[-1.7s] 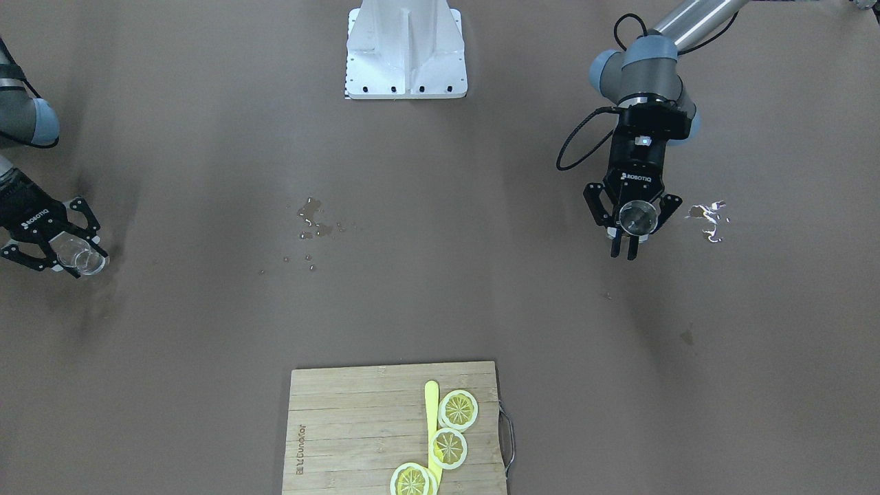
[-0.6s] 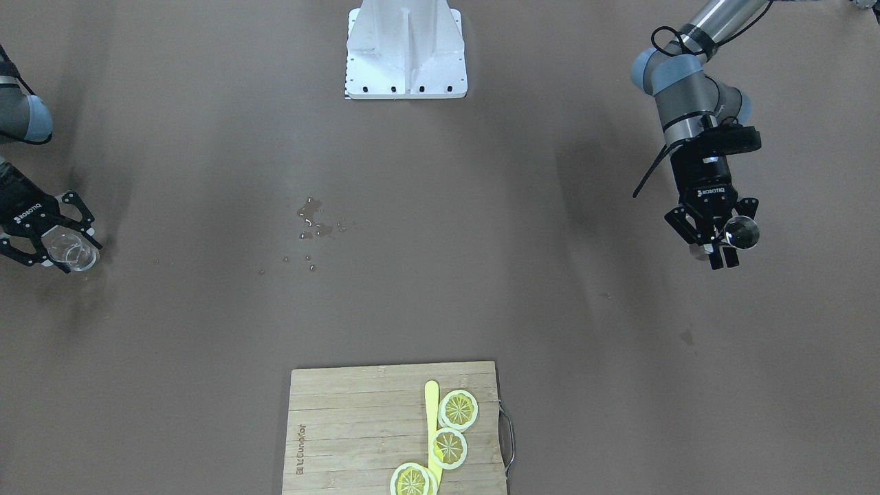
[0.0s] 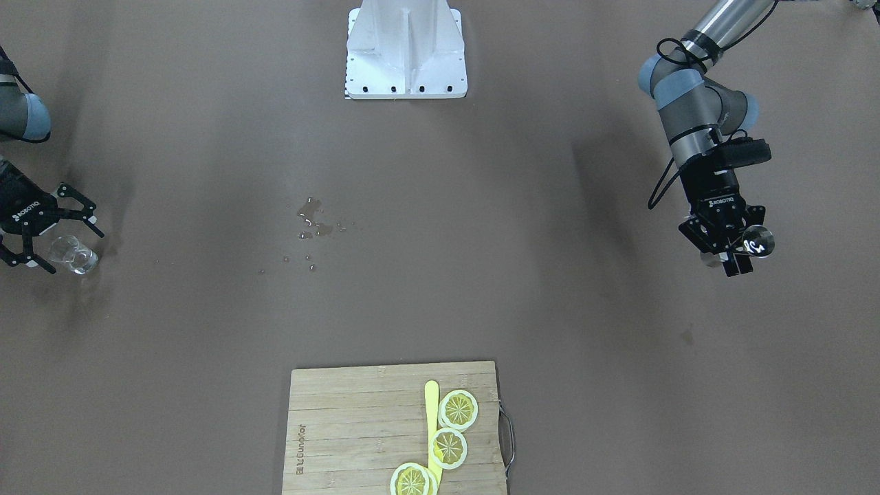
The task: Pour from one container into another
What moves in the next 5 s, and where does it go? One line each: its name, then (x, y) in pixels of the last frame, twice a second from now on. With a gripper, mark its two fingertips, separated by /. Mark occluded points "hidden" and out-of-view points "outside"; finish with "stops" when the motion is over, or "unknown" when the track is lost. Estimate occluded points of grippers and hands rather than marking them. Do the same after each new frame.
steel jigger: (737, 249) (744, 254) (751, 259) (751, 263) (750, 268) (749, 272) (747, 273) stops
robot's left gripper: (746, 273)/(735, 275) (750, 278)/(741, 281) (762, 281)/(753, 285) (766, 282)/(758, 287) (765, 286)/(757, 290) (762, 290)/(755, 294) (765, 290)/(757, 295) (765, 290)/(756, 297) (767, 289)/(751, 299) (770, 281)/(740, 300) (769, 277)/(734, 299)
robot's right gripper: (101, 239)/(56, 271) (89, 225)/(43, 258) (43, 199)/outside outside outside outside outside outside outside outside outside

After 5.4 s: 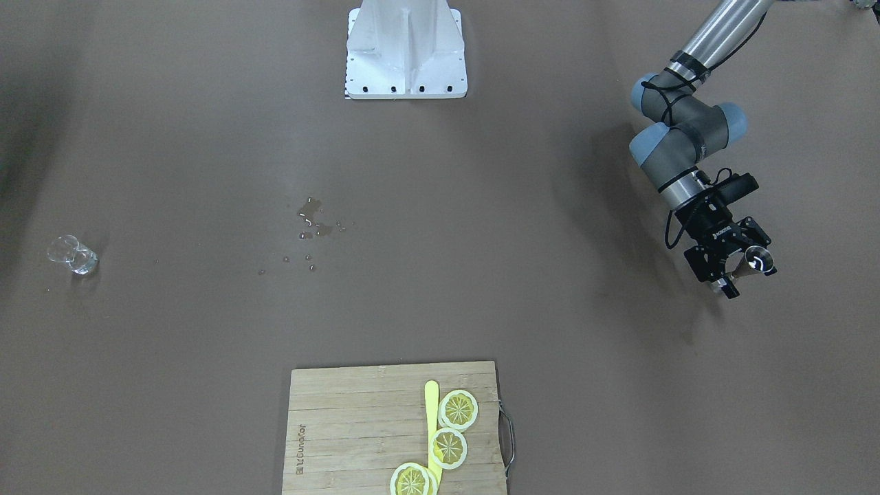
robot's left gripper: (772, 274)/(737, 295) (776, 262)/(740, 283) (782, 247)/(745, 268) (786, 231)/(748, 253) (783, 214)/(742, 237) (761, 215)/(715, 237) (705, 225)/(653, 240) (628, 223)/(574, 225) (620, 225)/(565, 213) (685, 236)/(628, 215) (821, 253)/(757, 225)

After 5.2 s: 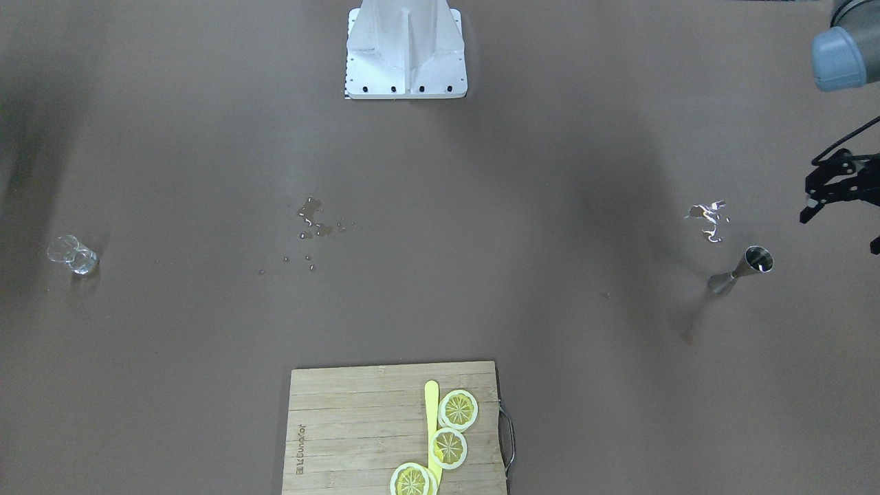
robot's left gripper: (869, 247)/(805, 220) outside outside outside outside outside outside outside outside outside outside

